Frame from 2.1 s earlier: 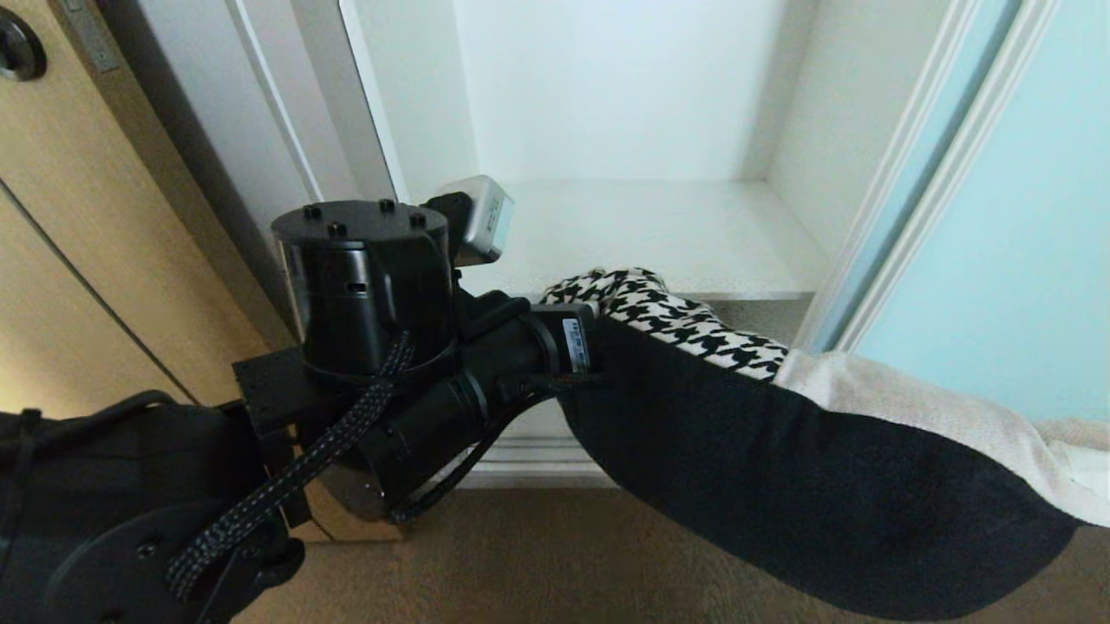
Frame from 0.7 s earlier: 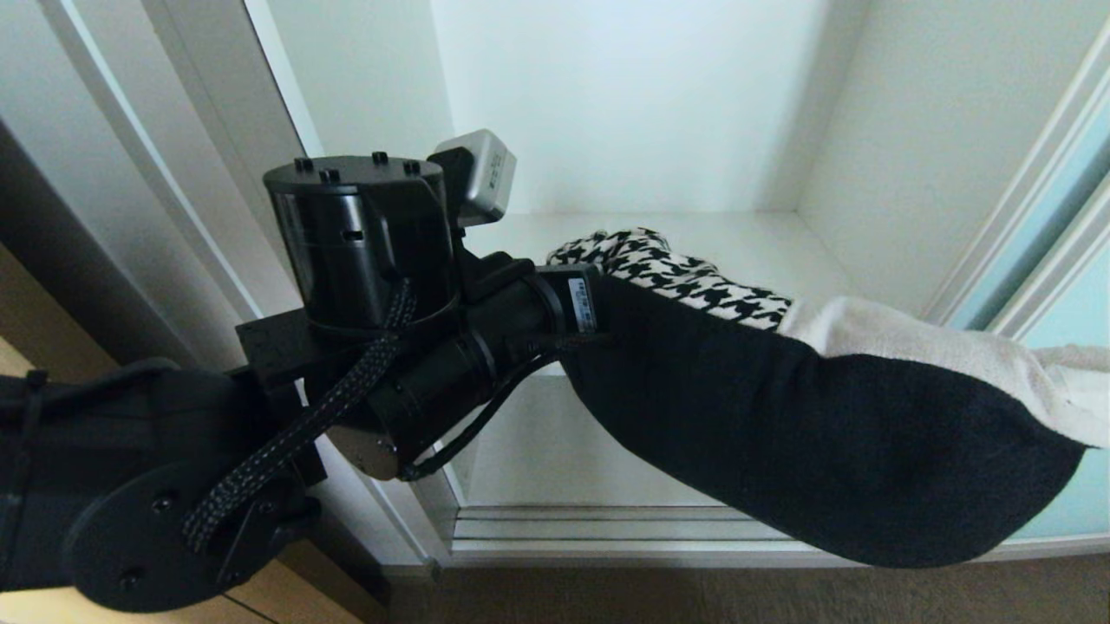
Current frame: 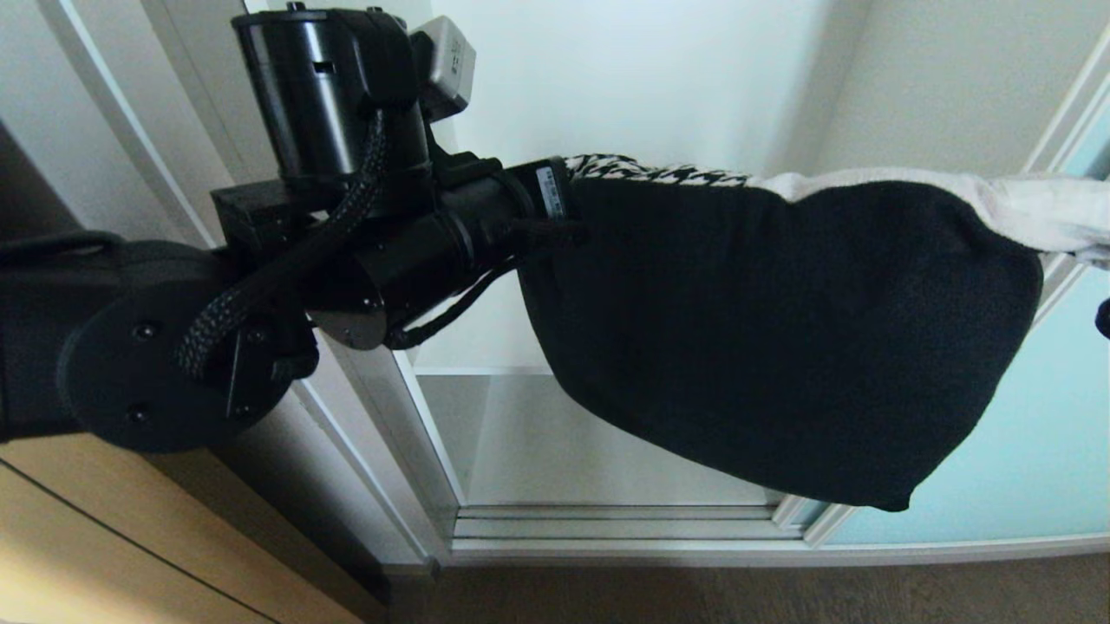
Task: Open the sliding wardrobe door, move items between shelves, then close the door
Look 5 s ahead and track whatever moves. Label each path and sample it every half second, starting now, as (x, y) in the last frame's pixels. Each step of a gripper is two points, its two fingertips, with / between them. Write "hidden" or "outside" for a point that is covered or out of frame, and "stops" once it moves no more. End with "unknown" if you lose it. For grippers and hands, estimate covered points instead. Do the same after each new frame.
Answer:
houndstooth patchwork cushion: (784, 317) (724, 247) (696, 224) (678, 220) (671, 244) (656, 252) (642, 260) stops
robot's left gripper: (545, 191)/(556, 189) (525, 118)/(536, 115) (503, 60)/(513, 57) (508, 165)/(516, 164) (517, 244)/(525, 243) (523, 276)/(530, 276) (527, 310)/(533, 310) (521, 324)/(527, 324) (513, 322)/(519, 322) (509, 322)/(520, 322) (495, 304)/(540, 303)
robot's right gripper: (985, 203)/(981, 210) (916, 112)/(914, 119) (883, 51)/(883, 59) (806, 176)/(807, 180) (810, 227)/(812, 231) (786, 245)/(789, 248) (765, 281)/(768, 284) (743, 304)/(747, 307) (739, 314)/(742, 317) (743, 313)/(747, 316) (747, 309)/(750, 312)

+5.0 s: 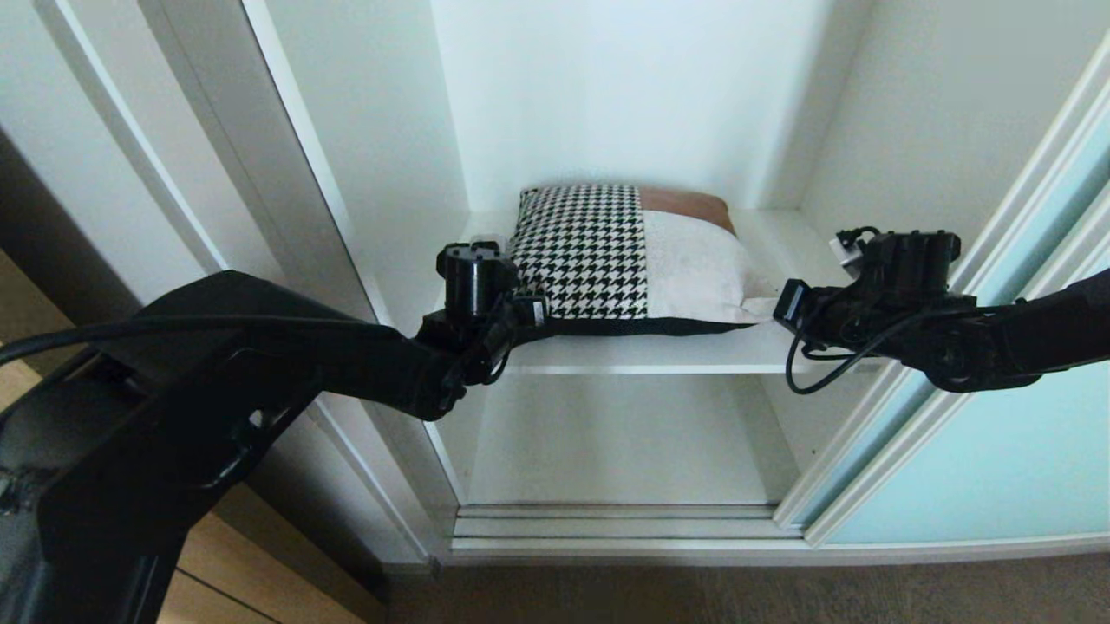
robot's left gripper: (495, 304)/(540, 303) (484, 313)/(545, 314) (479, 307)/(551, 308) (473, 316)/(547, 317) (461, 306)/(539, 306) (447, 309)/(477, 309) (399, 312)/(400, 312) (273, 360)/(275, 360) (47, 450)/(49, 449) outside outside
robot's right gripper: (747, 309)/(750, 312) (744, 311)/(748, 313) (743, 314)/(748, 318) (736, 298)/(761, 318) (768, 299)/(804, 328) (872, 329)/(879, 335) (1037, 451)/(1038, 452) outside outside outside outside

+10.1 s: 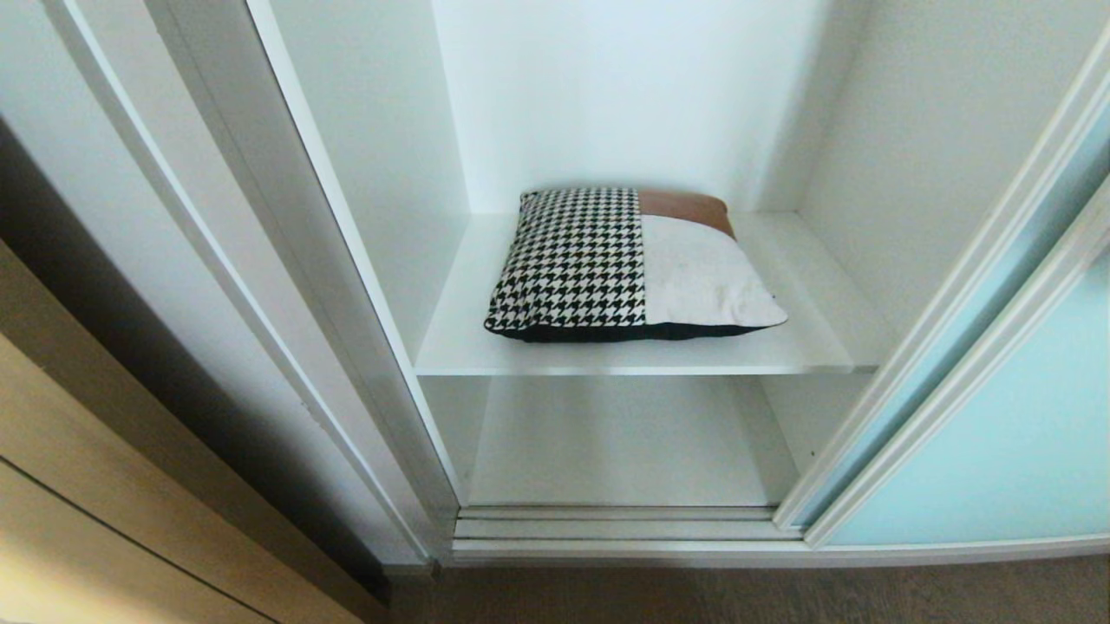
light blue sliding wardrobe door: (1009, 419) (1009, 419) (1009, 419) (1007, 412) (989, 375) (951, 311) (899, 284) (849, 271) (810, 262) (781, 256) (760, 252)
robot's right gripper: outside outside (1091, 267)/(1092, 268) (1070, 260)/(1072, 260) (1007, 250)/(1008, 250) (858, 255)/(860, 255) (871, 266)/(873, 266) (1027, 211)/(1029, 212) outside outside outside

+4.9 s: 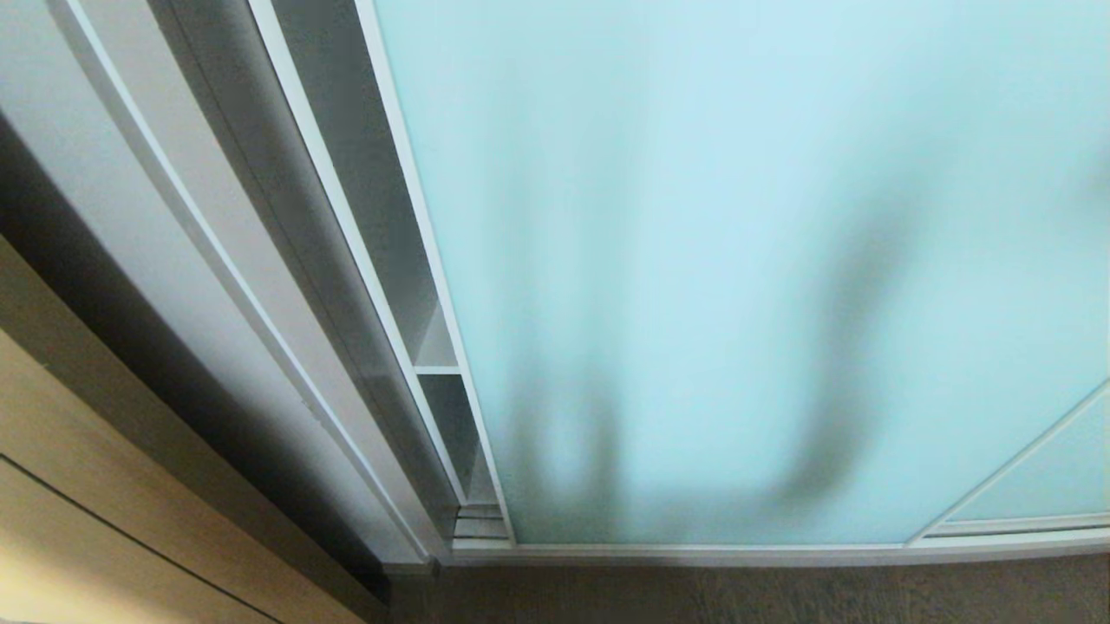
light blue sliding wardrobe door: (763, 253) (750, 250) (746, 249) (742, 248) (741, 248) (741, 248) (741, 248) (743, 249) (721, 246) (698, 243) (694, 242)

